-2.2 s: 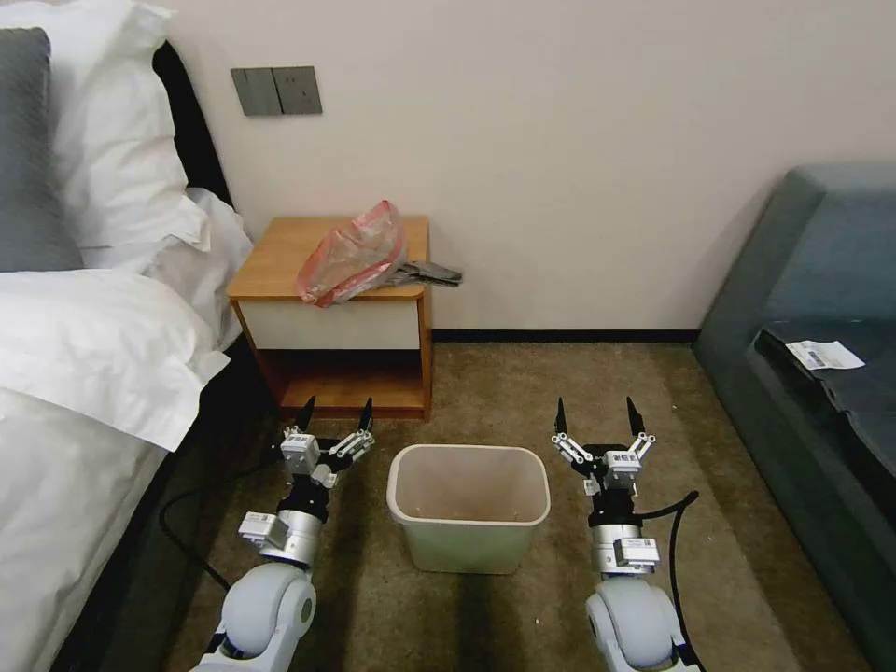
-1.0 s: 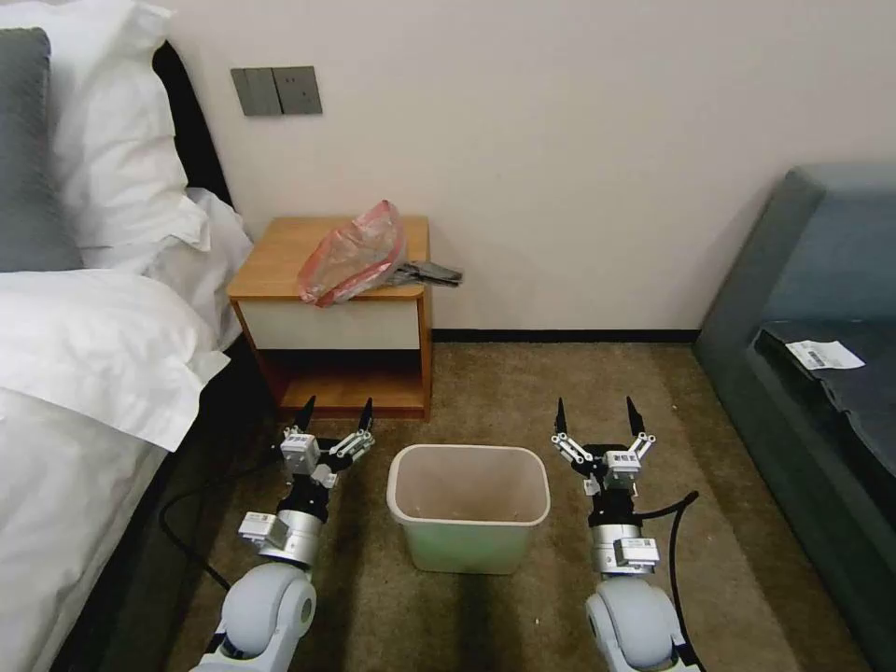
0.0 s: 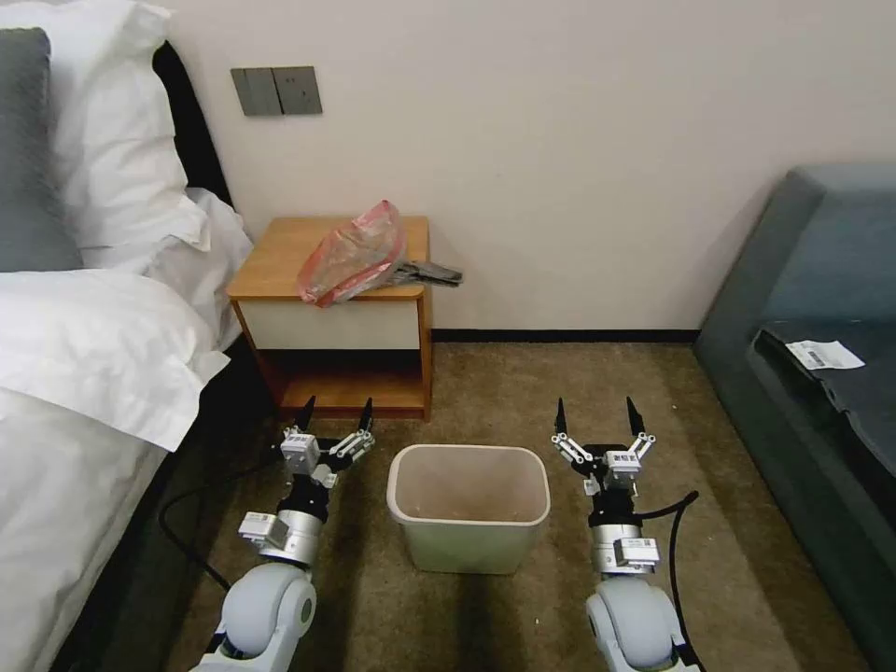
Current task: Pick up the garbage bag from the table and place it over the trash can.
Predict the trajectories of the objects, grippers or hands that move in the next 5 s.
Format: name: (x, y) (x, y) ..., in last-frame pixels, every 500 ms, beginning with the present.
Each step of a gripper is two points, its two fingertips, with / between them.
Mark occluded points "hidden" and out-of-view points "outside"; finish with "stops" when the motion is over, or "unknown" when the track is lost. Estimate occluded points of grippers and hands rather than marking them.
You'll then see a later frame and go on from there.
translucent garbage bag with red trim: (365, 258) (365, 258) (365, 258) (365, 258) (365, 258) (365, 258) (365, 258) (365, 258) (364, 260) (359, 271) (354, 283)
robot's left gripper: (314, 398)/(369, 399) (193, 374)/(259, 367) (220, 359)/(283, 358) (214, 362)/(279, 360) (202, 375)/(267, 369) (230, 391)/(291, 386) (240, 399)/(300, 393) (240, 402)/(301, 395) (245, 406)/(305, 400) stops
robot's right gripper: (629, 402)/(563, 402) (633, 398)/(569, 401) (629, 383)/(564, 388) (587, 341)/(526, 358) (527, 288)/(483, 321) (474, 266)/(454, 308) (453, 251)/(437, 294) (454, 250)/(439, 291) (445, 260)/(438, 279) (441, 273)/(441, 273) (444, 267)/(444, 267)

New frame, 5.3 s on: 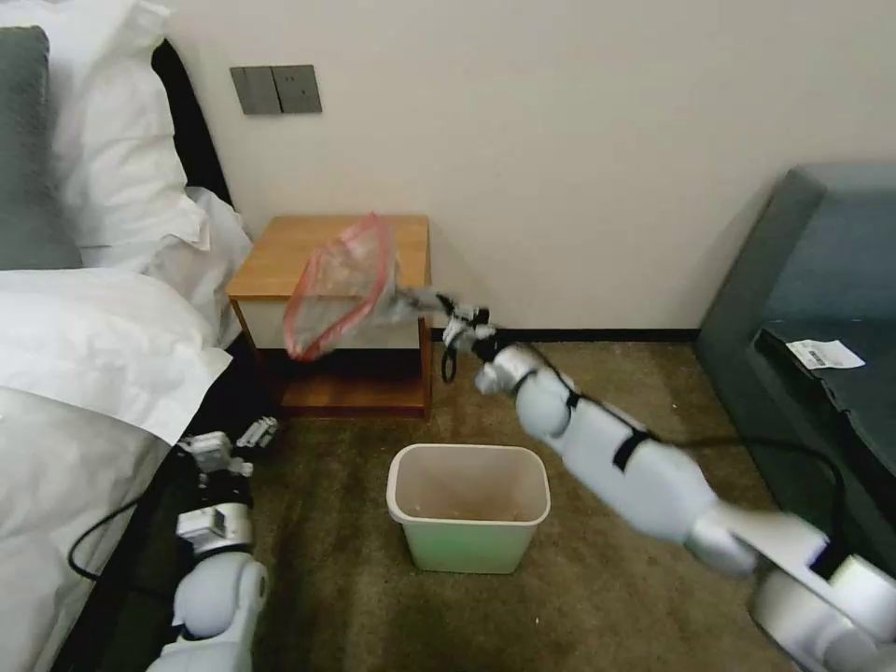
translucent garbage bag with red trim: (351, 290) (358, 391) (373, 460) (384, 477) (386, 475) (386, 470) (389, 468) (387, 465) (394, 466) stops
robot's left gripper: (197, 404)/(261, 390) (170, 393)/(237, 375) (182, 399)/(248, 382) (193, 401)/(257, 385) (198, 402)/(262, 387) (202, 403)/(266, 388) (218, 406)/(279, 392) (264, 404)/(320, 394) (228, 369)/(300, 367) (325, 425)/(383, 425) (351, 450)/(404, 447)
robot's right gripper: (438, 294)/(438, 295) (433, 374)/(433, 374) (449, 426)/(449, 426) (470, 455)/(470, 455) (475, 450)/(472, 460) (496, 426)/(480, 468) (503, 435)/(493, 502) (539, 382)/(524, 449) (539, 345)/(508, 405) (545, 337)/(510, 394) (538, 340)/(502, 398)

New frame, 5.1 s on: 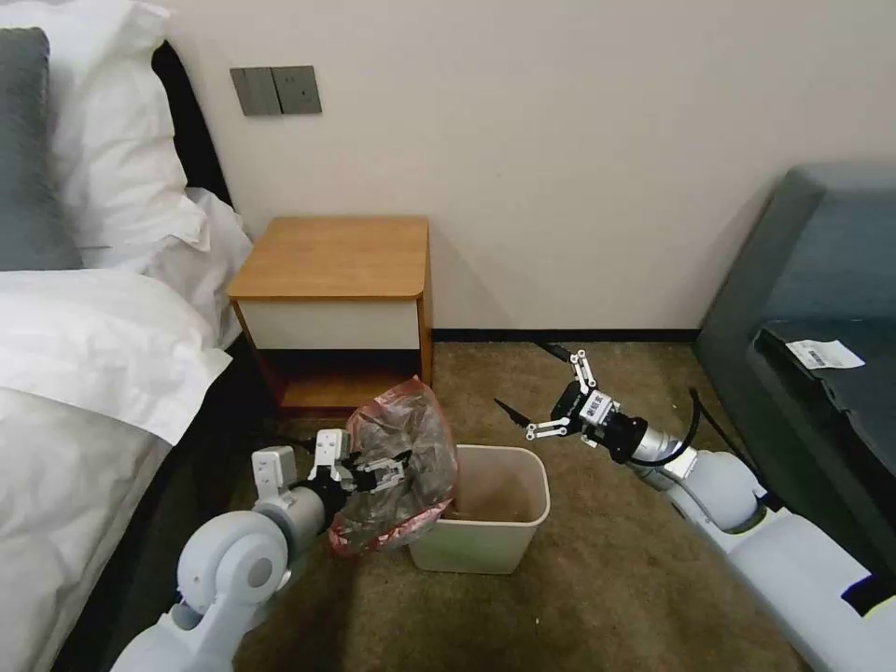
translucent garbage bag with red trim: (396, 466) (399, 470) (407, 477) (414, 474) (417, 472) (400, 462) (373, 411) (361, 400) stops
pale green trash can: (468, 507) (468, 507) (468, 507) (468, 508) (466, 512) (448, 493) (420, 430) (409, 420) stops
robot's left gripper: (357, 452)/(408, 449) (370, 470)/(417, 468) (375, 485)/(421, 484) (380, 486)/(420, 487) (400, 488)/(413, 488) (383, 480)/(388, 480) (347, 407)/(353, 406) (338, 404)/(344, 403) (332, 398)/(338, 398) stops
robot's right gripper: (538, 341)/(501, 399) (529, 345)/(492, 403) (528, 350)/(492, 408) (530, 351)/(494, 409) (533, 349)/(496, 408) (537, 333)/(493, 386) (498, 325)/(445, 367) (414, 338)/(360, 382) (402, 346)/(352, 381) (384, 350)/(358, 367) (369, 356)/(369, 357)

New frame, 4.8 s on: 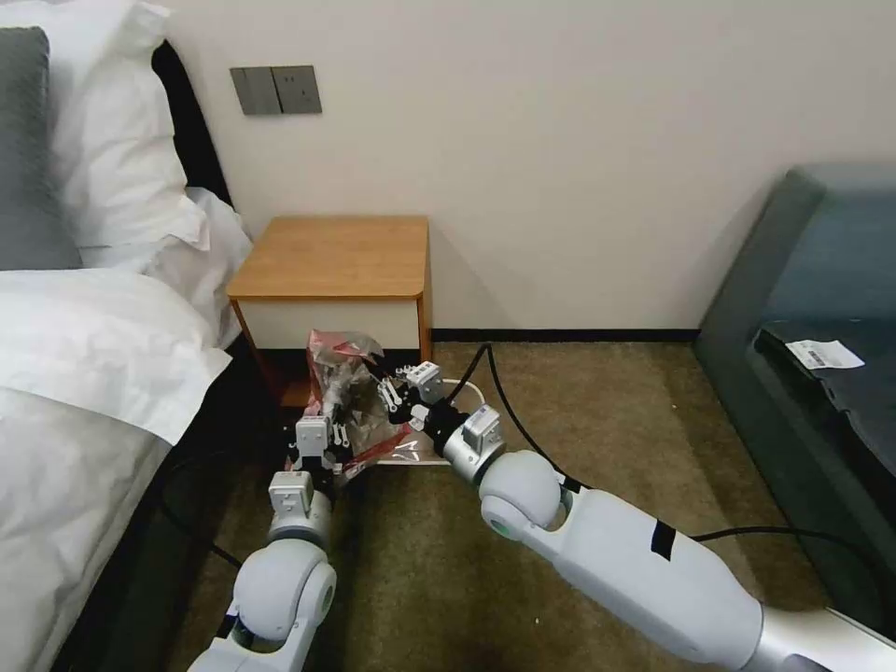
translucent garbage bag with red trim: (358, 399) (358, 399) (357, 395) (374, 407) (364, 400) (356, 392) (354, 387) (351, 382) stops
pale green trash can: (403, 421) (403, 421) (385, 414) (381, 420) (367, 402) (355, 387) (352, 382) (349, 377) stops
robot's left gripper: (331, 401)/(337, 401) (330, 401)/(336, 401) (309, 398)/(316, 398) (300, 405)/(307, 404) (280, 380)/(287, 378) (270, 376)/(276, 373) (273, 381)/(278, 378) (271, 389)/(276, 386) (273, 391)/(278, 388) (267, 385)/(273, 383) (266, 385)/(271, 382)
robot's right gripper: (373, 354)/(365, 360) (372, 353)/(372, 354) (419, 338)/(419, 338) (468, 341)/(467, 342) (478, 358)/(478, 358) (459, 376)/(459, 377) (449, 397)/(449, 397) (493, 342)/(472, 355) (489, 341)/(441, 343) (482, 355)/(436, 345) (465, 346)/(436, 339)

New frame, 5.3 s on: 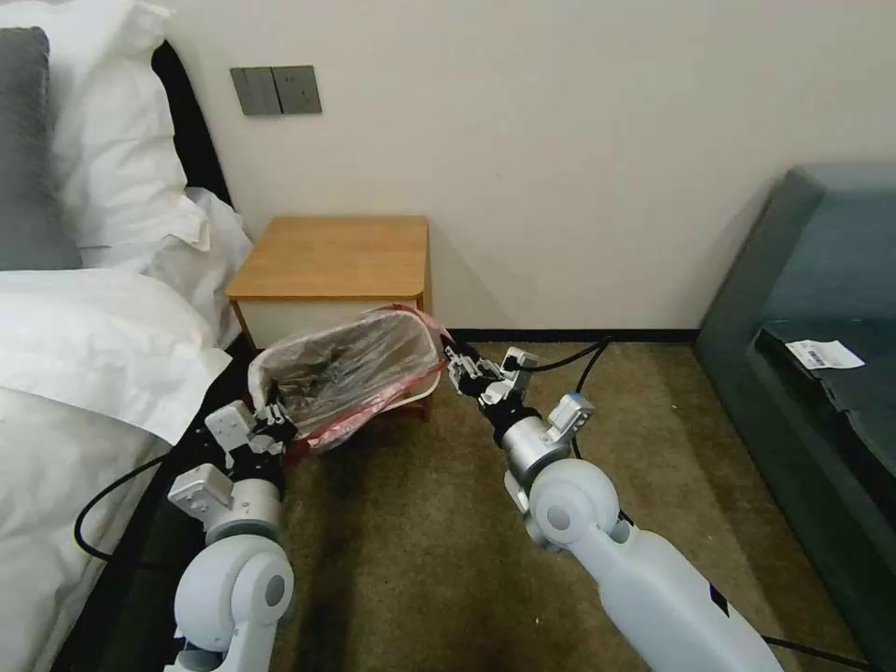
translucent garbage bag with red trim: (347, 377) (346, 367) (345, 357) (343, 354) (341, 360) (342, 363) (342, 360) (345, 357) (355, 357) (369, 357) (382, 357)
pale green trash can: (344, 371) (342, 361) (340, 352) (337, 348) (336, 354) (339, 357) (339, 354) (343, 351) (354, 351) (368, 352) (382, 354)
robot's left gripper: (268, 386)/(273, 384) (267, 384)/(273, 382) (260, 380)/(265, 377) (258, 373)/(263, 369) (260, 378)/(264, 375) (265, 383)/(269, 380) (264, 378)/(269, 375) (267, 372)/(271, 369) (283, 372)/(287, 369) (295, 372)/(299, 369) (299, 372)/(303, 368)
robot's right gripper: (459, 341)/(446, 338) (448, 344)/(448, 344) (454, 351)/(453, 351) (459, 359)/(458, 359) (463, 345)/(441, 338) (450, 337)/(438, 333) (439, 334)/(439, 334) (445, 347)/(445, 347) (463, 349)/(463, 349) (479, 358)/(479, 358) (485, 362)/(485, 362)

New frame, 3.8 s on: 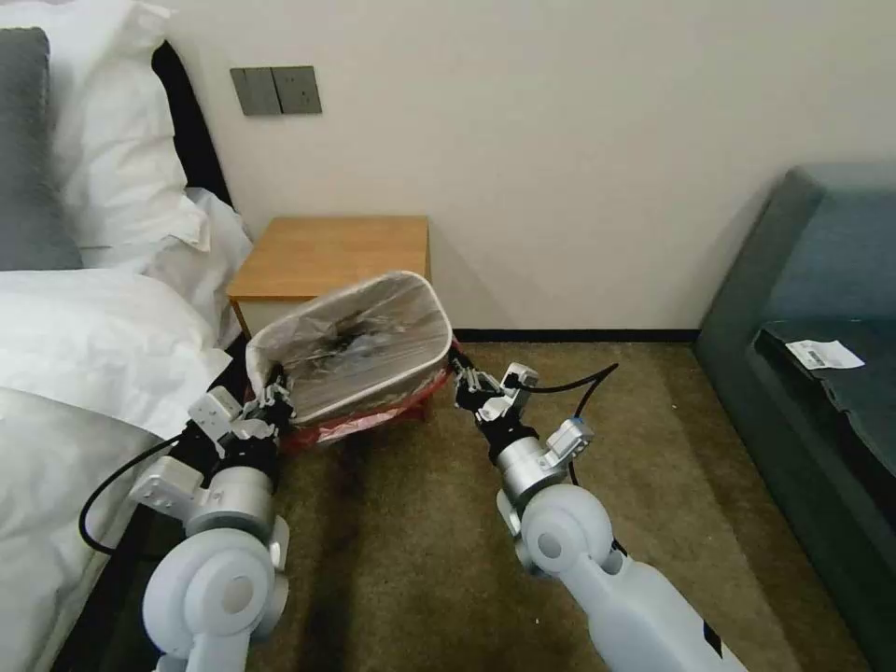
translucent garbage bag with red trim: (350, 357) (363, 357) (377, 357) (382, 359) (367, 358) (366, 380) (392, 411) (411, 423) (417, 421) (426, 423) (438, 427)
pale green trash can: (349, 350) (363, 352) (377, 354) (381, 356) (365, 357) (365, 380) (392, 411) (412, 424) (417, 421) (426, 425) (436, 428)
robot's left gripper: (277, 370)/(281, 367) (291, 374)/(294, 370) (298, 373)/(302, 369) (299, 373)/(303, 368) (284, 375)/(288, 371) (283, 384)/(288, 382) (316, 396)/(321, 395) (345, 404)/(350, 404) (345, 399)/(350, 399) (356, 399)/(361, 399) (376, 404)/(381, 405)
robot's right gripper: (455, 348)/(455, 347) (474, 354)/(474, 354) (482, 362)/(482, 362) (490, 364)/(490, 364) (517, 369)/(503, 368) (538, 328)/(487, 339) (463, 390)/(453, 414) (443, 415)/(443, 416) (418, 424)/(418, 424) (404, 426)/(404, 426) (402, 428)/(402, 428)

